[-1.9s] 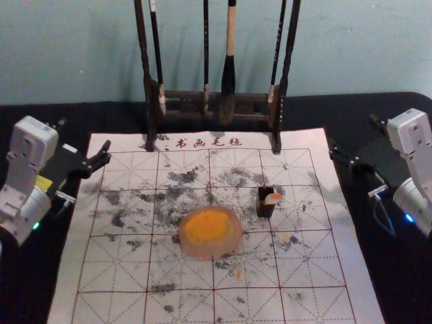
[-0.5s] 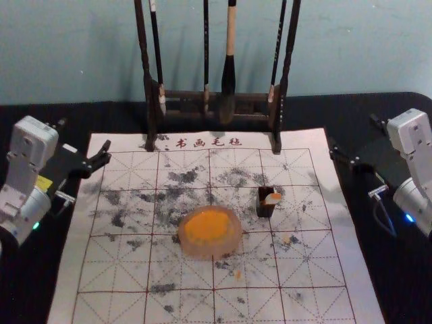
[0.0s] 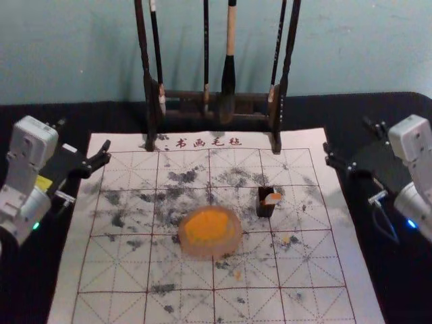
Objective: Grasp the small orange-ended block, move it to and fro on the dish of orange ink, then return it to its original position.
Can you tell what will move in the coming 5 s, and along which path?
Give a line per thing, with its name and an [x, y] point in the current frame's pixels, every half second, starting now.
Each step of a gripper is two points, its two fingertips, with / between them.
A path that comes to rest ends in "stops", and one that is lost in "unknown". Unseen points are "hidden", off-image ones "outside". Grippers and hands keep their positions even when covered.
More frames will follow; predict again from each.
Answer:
small orange-ended ink block: [270, 200] [270, 200] [270, 200] [270, 200] [270, 200] [270, 200] [270, 200] [271, 198] [273, 197] [273, 189] [271, 182]
robot's right gripper: [328, 141]/[367, 118] [301, 185]/[332, 151] [283, 213]/[303, 172] [276, 211]/[288, 168] [266, 211]/[273, 168] [263, 212]/[270, 169] [262, 210]/[269, 171] [264, 200]/[267, 180] [267, 193]/[268, 187] [267, 185]/[268, 178] [271, 177]/[272, 170]

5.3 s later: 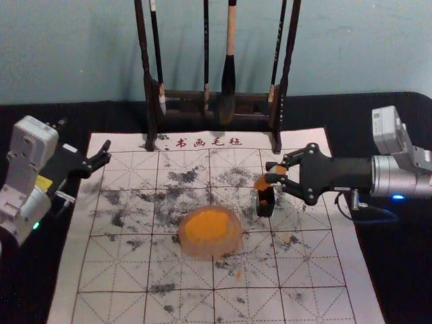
small orange-ended ink block: [269, 178] [259, 169] [254, 169] [241, 178] [227, 189] [217, 198] [216, 206] [217, 207] [216, 206] [215, 205] [218, 206]
robot's right gripper: [266, 174]/[267, 166] [255, 165]/[256, 158] [250, 165]/[250, 157] [238, 163]/[239, 155] [219, 180]/[219, 172] [212, 198]/[211, 190] [211, 204]/[210, 197] [211, 207]/[209, 201] [208, 211]/[207, 204] [205, 205]/[204, 199] [211, 203]/[209, 197]

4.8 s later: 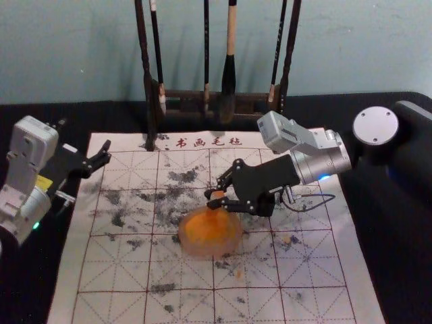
small orange-ended ink block: [214, 204] [225, 208] [229, 215] [218, 223] [208, 223] [205, 213] [213, 210] [223, 215] [221, 221] [214, 223] [206, 221]
robot's right gripper: [207, 202]/[206, 196] [218, 207]/[216, 200] [223, 215]/[221, 208] [211, 223]/[208, 216] [201, 224]/[198, 217] [196, 210]/[194, 204] [209, 206]/[207, 200] [217, 211]/[215, 204] [217, 221]/[215, 214] [207, 227]/[204, 220] [197, 225]/[195, 218]

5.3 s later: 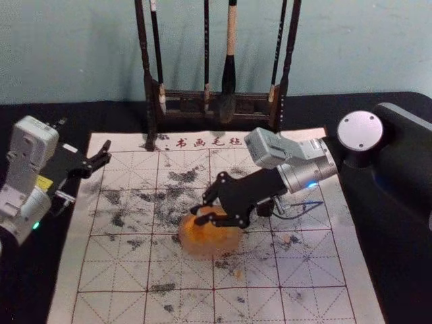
small orange-ended ink block: [201, 220] [206, 212] [216, 211] [223, 218] [222, 228] [214, 234] [205, 227] [205, 222] [206, 216] [210, 212] [213, 205]
robot's right gripper: [194, 219]/[192, 213] [199, 210]/[197, 203] [209, 208]/[207, 201] [218, 216]/[215, 209] [216, 227]/[213, 220] [208, 232]/[205, 225] [198, 226]/[195, 219] [195, 220]/[192, 213] [199, 215]/[197, 208] [207, 211]/[205, 205] [207, 204]/[205, 197]

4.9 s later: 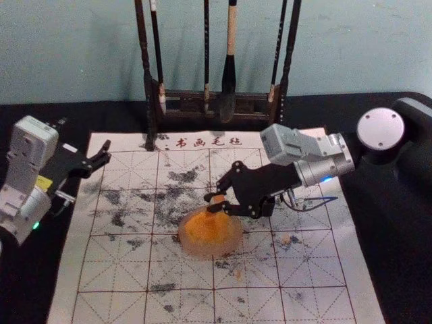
small orange-ended ink block: [214, 208] [229, 195] [256, 184] [277, 191] [279, 189] [275, 188] [271, 190] [269, 195] [268, 197] [269, 199] [271, 202]
robot's right gripper: [207, 207]/[205, 200] [211, 189]/[210, 181] [248, 181]/[247, 173] [274, 188]/[274, 181] [273, 186]/[272, 179] [267, 180]/[266, 174] [264, 186]/[264, 180] [261, 193]/[261, 186] [261, 195]/[260, 185] [260, 205]/[258, 176] [260, 208]/[258, 165]

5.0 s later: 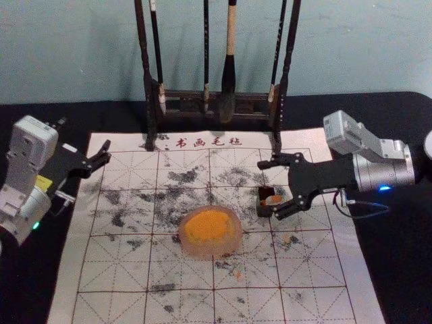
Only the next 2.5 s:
robot's right gripper: [260, 208]/[258, 165] [266, 149]/[286, 112] [283, 151]/[314, 129] [284, 158]/[316, 137] stops

